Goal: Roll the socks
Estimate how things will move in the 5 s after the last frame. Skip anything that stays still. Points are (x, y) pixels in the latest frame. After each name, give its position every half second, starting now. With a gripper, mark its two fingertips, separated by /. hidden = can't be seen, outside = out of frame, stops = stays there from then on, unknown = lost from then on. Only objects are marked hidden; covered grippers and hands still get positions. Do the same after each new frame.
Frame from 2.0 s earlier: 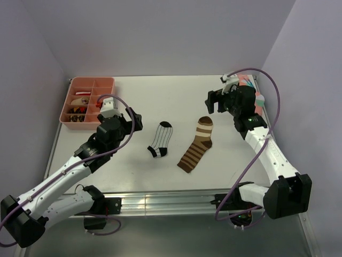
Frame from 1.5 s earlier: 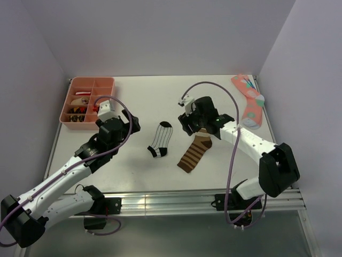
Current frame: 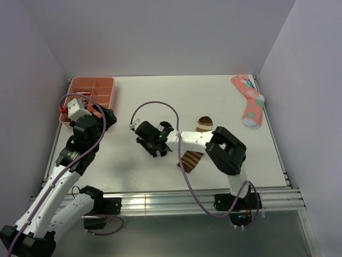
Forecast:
white pinstriped sock with black toe: (161, 140) (161, 140) (161, 140) (161, 140) (162, 140) (162, 141) (164, 143) (166, 144) stops
robot's left gripper: (96, 120)/(110, 110) (98, 122)/(113, 112) (98, 122)/(113, 112) (99, 122)/(113, 112) (100, 122)/(114, 112) (103, 125)/(117, 116) (127, 135)/(136, 132) (149, 139)/(153, 139) (157, 147)/(162, 149) (160, 153)/(165, 156) (159, 155)/(164, 157)
robot's right gripper: (149, 149)/(151, 147) (150, 150)/(154, 146) (150, 152)/(155, 147) (150, 153)/(154, 148) (152, 153)/(156, 149) (158, 153)/(159, 152) (161, 152)/(162, 151) (166, 158)/(166, 158) stops

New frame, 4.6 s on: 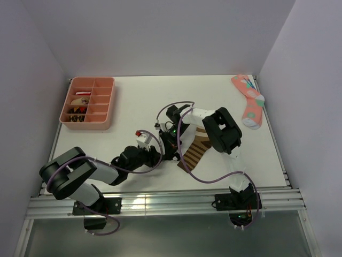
robot's right gripper: (167, 158)/(167, 158) (167, 158)/(167, 158) (167, 158)/(167, 158) (168, 159)/(168, 159) (168, 159)/(168, 159) (168, 159)/(168, 159) (168, 159)/(169, 159) (167, 153)/(172, 151) (174, 148)/(178, 145) (178, 151)/(182, 144) (176, 151)/(180, 143)

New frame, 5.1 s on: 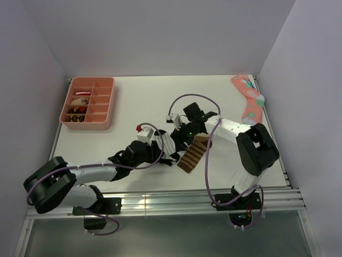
white pinstriped sock with black toe: (167, 147) (167, 148) (167, 148) (167, 148) (167, 148) (167, 148) (165, 148) (160, 147) stops
robot's left gripper: (157, 151)/(163, 152) (152, 143)/(154, 142) (164, 142)/(166, 141) (166, 143)/(168, 142) (166, 142)/(168, 142) (166, 143)/(168, 142) (166, 143)/(167, 142) (161, 144)/(162, 144) (155, 142)/(156, 142) (145, 148)/(149, 148) (152, 150)/(156, 151)
robot's right gripper: (176, 150)/(180, 142) (177, 157)/(180, 146) (173, 163)/(174, 152) (170, 166)/(170, 155) (171, 168)/(169, 158) (169, 163)/(169, 159) (169, 161)/(169, 161) (163, 152)/(163, 152) (161, 159)/(161, 159) (162, 158)/(162, 158) (166, 158)/(166, 157)

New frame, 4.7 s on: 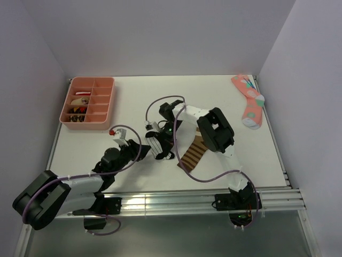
robot's left gripper: (146, 146)/(150, 146) (155, 152)/(160, 154) (160, 153)/(165, 156) (159, 156)/(165, 158) (162, 156)/(162, 157) (164, 156)/(164, 156) (164, 156)/(164, 156) (161, 151)/(161, 151) (161, 153)/(161, 153) (162, 156)/(162, 156) (162, 157)/(162, 157)
robot's right gripper: (165, 156)/(165, 156) (167, 158)/(167, 158) (167, 159)/(167, 159) (167, 159)/(167, 159) (167, 160)/(167, 160) (167, 159)/(169, 157) (179, 140)/(182, 137) (181, 145)/(182, 141) (173, 157)/(173, 151) (169, 161)/(167, 155) (169, 165)/(167, 161)

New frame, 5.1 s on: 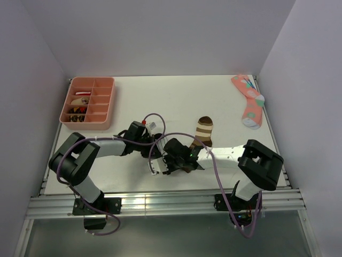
white pinstriped sock with black toe: (162, 147) (162, 148) (161, 151) (162, 155) (163, 156) (165, 155) (166, 154) (168, 153) (170, 153) stops
robot's left gripper: (162, 157)/(162, 157) (161, 158)/(161, 158) (158, 161)/(158, 160) (151, 154)/(153, 154) (147, 156)/(150, 156) (155, 159)/(159, 160) (165, 159)/(169, 162) (165, 161)/(169, 163) (168, 161)/(171, 163) (173, 161)/(173, 162) (166, 160)/(166, 160)
robot's right gripper: (169, 164)/(167, 160) (169, 161)/(167, 157) (165, 161)/(165, 161) (168, 169)/(168, 169) (169, 165)/(169, 165) (170, 166)/(170, 165) (171, 164)/(171, 164) (171, 164)/(171, 163) (173, 163)/(173, 163) (175, 164)/(176, 162) (180, 150)/(182, 147)

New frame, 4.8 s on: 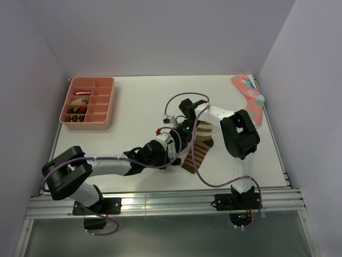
white pinstriped sock with black toe: (173, 151) (167, 151) (166, 151) (167, 152) (166, 153) (164, 154) (159, 156) (154, 158) stops
brown striped sock: (200, 145) (205, 145) (209, 144) stops
robot's left gripper: (169, 161)/(169, 161) (164, 159)/(164, 159) (167, 159)/(167, 159) (168, 161)/(168, 161) (167, 164)/(167, 164) (166, 166)/(166, 166) (162, 167)/(162, 167) (156, 168)/(156, 168) (150, 163)/(152, 161) (144, 152)/(146, 150) (141, 153)/(145, 152)
robot's right gripper: (177, 153)/(179, 150) (187, 151)/(190, 148) (194, 146)/(197, 141) (179, 161)/(178, 153) (174, 170)/(172, 163) (173, 170)/(171, 163) (169, 172)/(167, 165) (162, 169)/(162, 167) (158, 167)/(158, 166) stops

